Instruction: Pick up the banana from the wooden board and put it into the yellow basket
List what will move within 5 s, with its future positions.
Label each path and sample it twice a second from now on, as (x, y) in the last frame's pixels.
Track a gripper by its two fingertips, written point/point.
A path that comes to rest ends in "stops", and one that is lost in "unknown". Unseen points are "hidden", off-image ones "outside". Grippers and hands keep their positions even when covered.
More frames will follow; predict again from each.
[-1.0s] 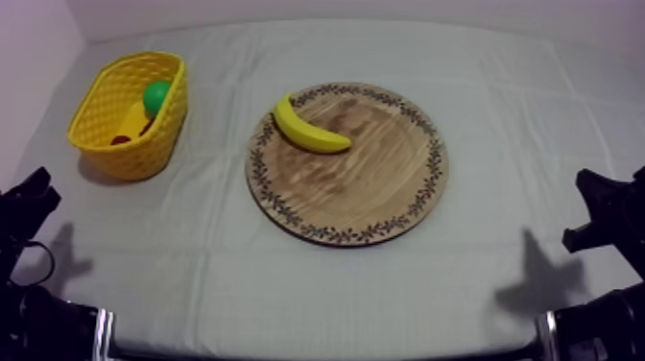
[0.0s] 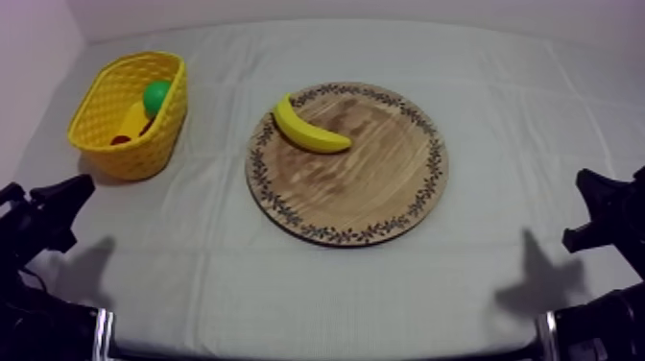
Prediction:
robot's left gripper: (95, 185)/(96, 185) (107, 145)/(107, 145) (212, 50)/(213, 50) (308, 67)/(308, 67) (329, 65)/(329, 65) (302, 100)/(307, 98) (277, 105)/(321, 82) (268, 97)/(335, 63) (266, 133)/(328, 107) (271, 144)/(327, 122) (281, 139)/(305, 131)

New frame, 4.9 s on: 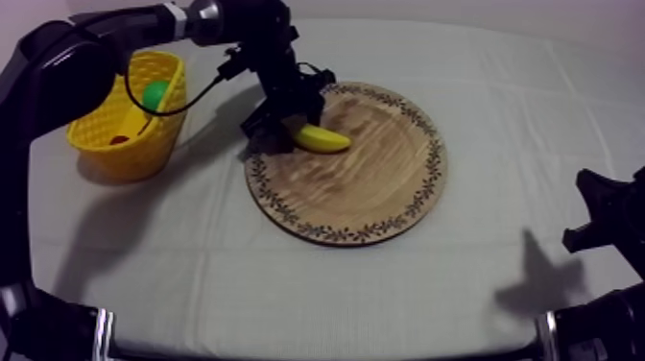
yellow banana: (307, 132) (312, 107) (318, 66) (279, 45) (184, 41) (101, 51) (83, 69) hidden hidden hidden hidden
dark red fruit: (122, 147) (122, 147) (122, 147) (122, 147) (122, 147) (122, 147) (124, 145) (133, 132) (138, 125) stops
robot's left gripper: (279, 144)/(310, 132) (284, 118)/(305, 111) (295, 65)/(318, 55) (262, 53)/(285, 42) (167, 50)/(189, 39) (82, 60)/(101, 51) (76, 75)/(95, 72) (78, 87)/(114, 83) (77, 98)/(127, 93) (73, 91)/(109, 85) (53, 132)/(79, 122)

